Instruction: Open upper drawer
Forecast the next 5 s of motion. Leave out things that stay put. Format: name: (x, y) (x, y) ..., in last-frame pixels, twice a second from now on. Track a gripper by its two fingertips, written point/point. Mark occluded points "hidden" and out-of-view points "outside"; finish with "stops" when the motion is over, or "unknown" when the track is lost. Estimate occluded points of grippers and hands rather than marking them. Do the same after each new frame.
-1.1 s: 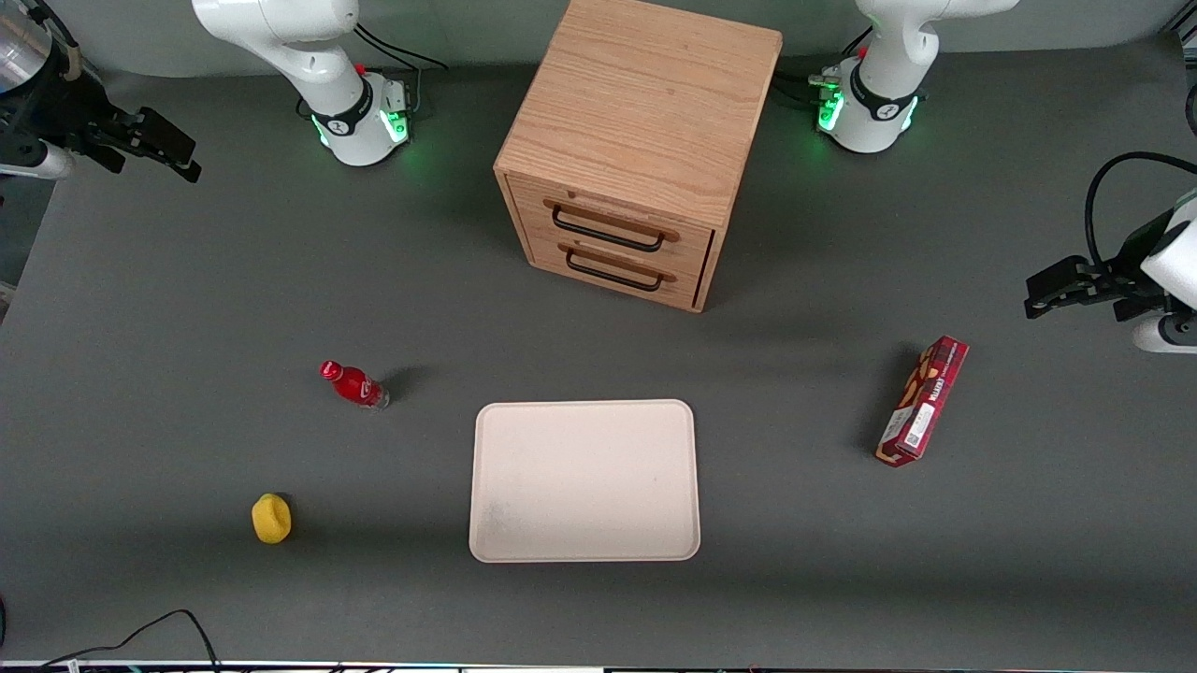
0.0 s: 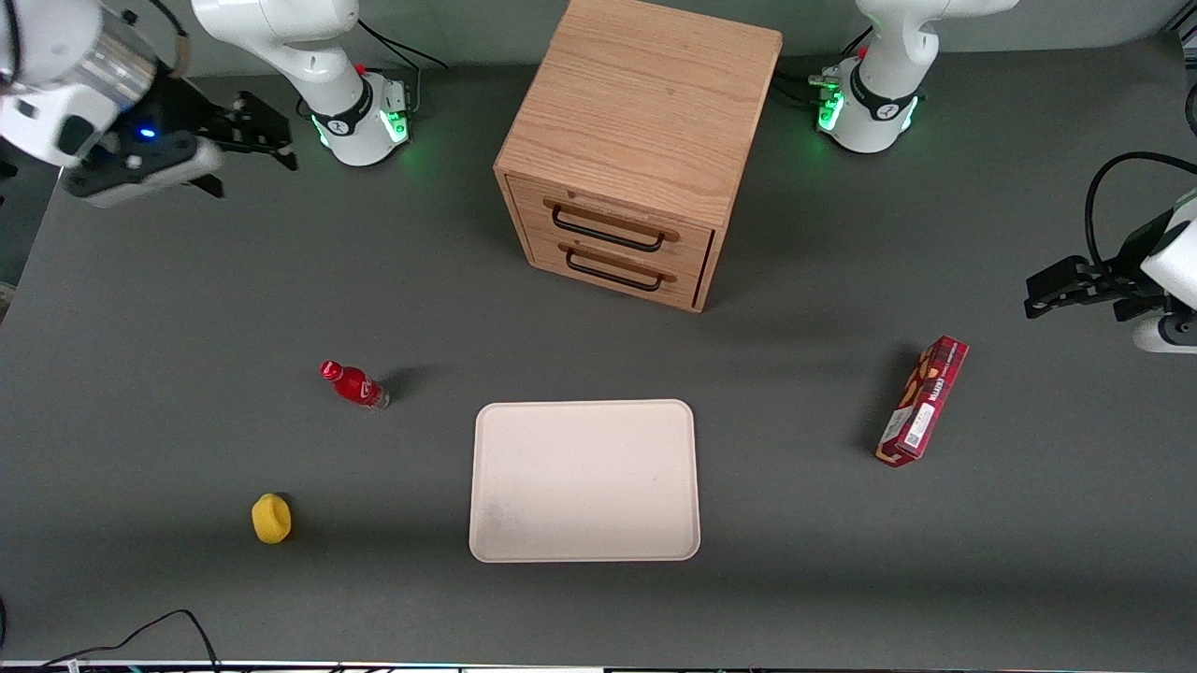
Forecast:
wooden upper drawer with black handle: (628, 155) (628, 155) (628, 155) (628, 155) (628, 155) (625, 165) (612, 200) (605, 225) (595, 251) (586, 278) (579, 296)
gripper: (239, 194)/(305, 166) (429, 251)/(459, 189) (535, 293)/(559, 238) (578, 276)/(603, 224) (586, 277)/(611, 226) (585, 293)/(610, 241) (567, 336)/(595, 286) (556, 361)/(587, 312) (541, 387)/(574, 340) (510, 415)/(544, 368) (492, 432)/(528, 385)

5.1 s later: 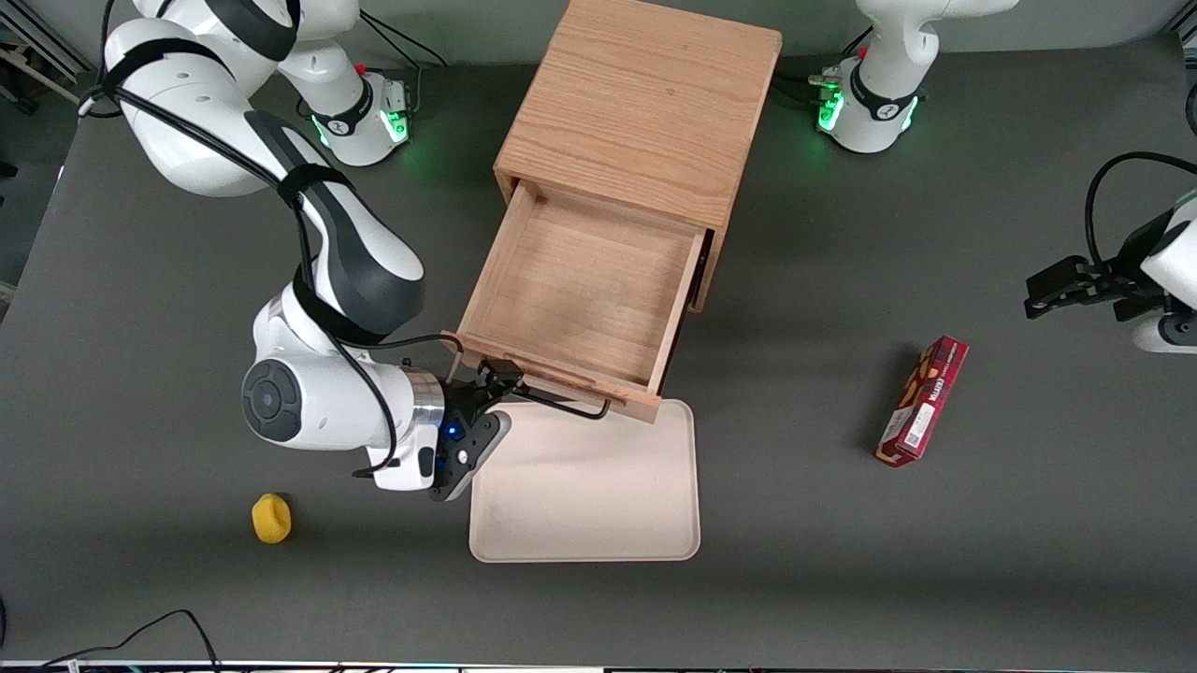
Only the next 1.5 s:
gripper: (489, 436)/(525, 389) (478, 439)/(516, 388) (369, 338)/(433, 288) (149, 166)/(234, 148)

